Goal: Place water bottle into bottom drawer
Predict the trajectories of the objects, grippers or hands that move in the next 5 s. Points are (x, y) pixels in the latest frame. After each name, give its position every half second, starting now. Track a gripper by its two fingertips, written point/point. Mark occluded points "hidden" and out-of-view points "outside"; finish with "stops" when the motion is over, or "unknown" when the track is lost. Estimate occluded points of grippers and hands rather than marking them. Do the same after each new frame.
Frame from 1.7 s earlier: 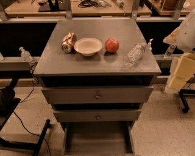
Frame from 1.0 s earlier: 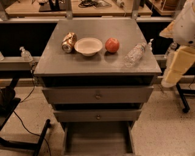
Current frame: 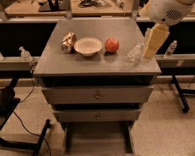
clear plastic water bottle: (135, 55) (135, 55) (135, 55) (135, 55) (135, 55) (135, 55) (135, 55) (135, 55) (134, 55) (142, 58) (151, 61)
robot gripper with yellow fingers: (140, 14)/(145, 61) (140, 21)/(153, 66) (138, 26)/(158, 69) (135, 29)/(160, 69) (131, 30)/(159, 66) (126, 34)/(156, 65) (123, 43)/(149, 66) (122, 51)/(141, 66) (123, 54)/(134, 65) (130, 55)/(143, 67) (137, 57)/(152, 69)

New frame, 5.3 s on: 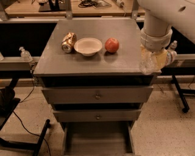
clear plastic water bottle: (157, 62) (151, 77) (151, 79) (152, 94) (148, 107) (138, 110) (128, 113) (123, 118) (123, 120) (124, 123) (125, 131)
robot gripper with yellow fingers: (142, 58)/(158, 70) (137, 71)/(150, 85) (138, 73)/(149, 87) (139, 87)/(147, 102) (137, 98)/(143, 115) (129, 101)/(134, 117) (122, 105)/(124, 119) (118, 110)/(120, 124) (119, 111)/(121, 125) (121, 115)/(122, 128) (123, 123)/(123, 134)

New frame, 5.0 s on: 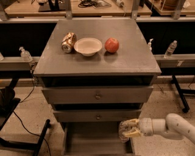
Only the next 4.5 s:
clear plastic water bottle: (125, 131) (113, 141) (108, 144) (108, 143) (109, 138) (111, 138) (112, 137) (114, 138) (115, 137) (104, 138)
robot gripper with yellow fingers: (123, 123)/(123, 134) (110, 134)/(112, 144) (106, 137)/(107, 147) (106, 136)/(107, 147) (108, 132)/(108, 143) (109, 132)/(109, 142) (110, 132)/(110, 141) (113, 131)/(111, 141) (114, 130)/(112, 140) (117, 126)/(112, 146)

